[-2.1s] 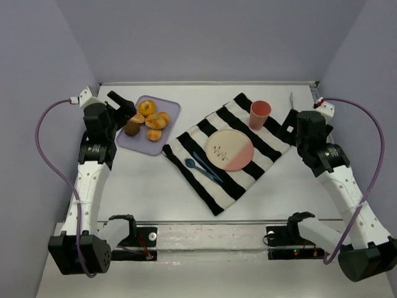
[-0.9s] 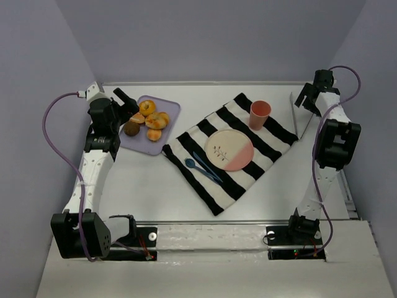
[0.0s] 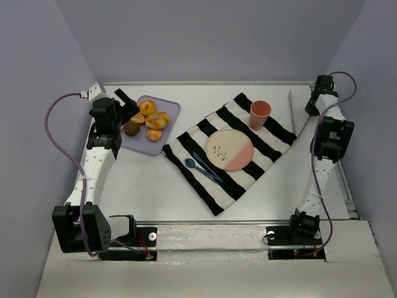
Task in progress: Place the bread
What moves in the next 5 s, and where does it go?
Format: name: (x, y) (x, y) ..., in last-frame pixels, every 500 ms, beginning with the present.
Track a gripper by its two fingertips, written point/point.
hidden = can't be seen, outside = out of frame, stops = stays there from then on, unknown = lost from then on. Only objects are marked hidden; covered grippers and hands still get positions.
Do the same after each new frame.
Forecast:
metal tongs: (301, 114) (314, 88) (291, 96) (260, 103) (252, 109) (254, 106) (247, 104) (242, 104) (241, 103) (234, 102) (208, 109)
robot's left gripper: (118, 114)/(134, 102) (118, 104)/(136, 95) (172, 107)/(185, 117) (226, 124)/(233, 143) (236, 122)/(238, 145) (243, 123)/(246, 142) (243, 121)/(246, 140) (244, 116)/(249, 137) (245, 118)/(249, 133) (240, 119)/(244, 130) (212, 123)/(219, 129)
robot's right gripper: (312, 115)/(313, 115) (331, 82)/(332, 82) (296, 89)/(296, 90) (259, 97)/(260, 97) (248, 100)/(248, 100) (247, 98)/(247, 98) (238, 94)/(238, 94) (235, 95)/(235, 95) (234, 95)/(234, 95) (233, 95)/(236, 92) (247, 102)/(255, 97)

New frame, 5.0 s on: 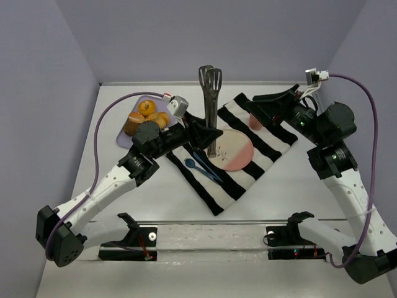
metal tongs: (211, 107) (174, 140) (160, 148) (159, 149) (159, 149) (156, 149) (151, 147) (159, 151) (204, 157) (217, 161) (213, 159)
small round bread roll: hidden (154, 134) hidden hidden hidden hidden hidden hidden (225, 141) (228, 145) (229, 148)
robot's left gripper: (214, 123)/(221, 130) (170, 149)/(183, 147) (150, 159)/(164, 155) (152, 161)/(167, 158) (153, 163)/(168, 160) (153, 161)/(164, 158) (149, 159)/(159, 156) (142, 157)/(151, 153) (199, 164)/(208, 166) (207, 169)/(219, 173) (203, 166)/(216, 169)
robot's right gripper: (245, 101)/(254, 96) (251, 124)/(267, 127) (253, 131)/(271, 134) (254, 130)/(273, 134) (256, 130)/(275, 134) (258, 130)/(277, 135) (258, 130)/(278, 134) (258, 130)/(278, 134) (269, 130)/(289, 137) (274, 133)/(293, 141) (274, 133)/(293, 141)

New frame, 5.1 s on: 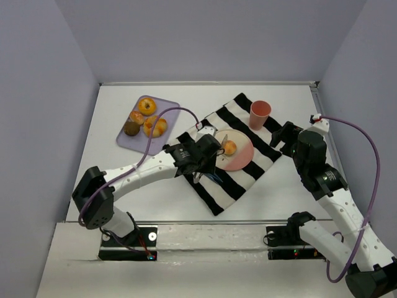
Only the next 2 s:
metal tongs: (212, 158) (165, 179) (153, 189) (155, 194) (155, 194)
robot's left gripper: (200, 165)/(212, 167) (162, 190)/(173, 187) (154, 201)/(166, 191) (151, 203)/(170, 190) (154, 150)/(173, 139)

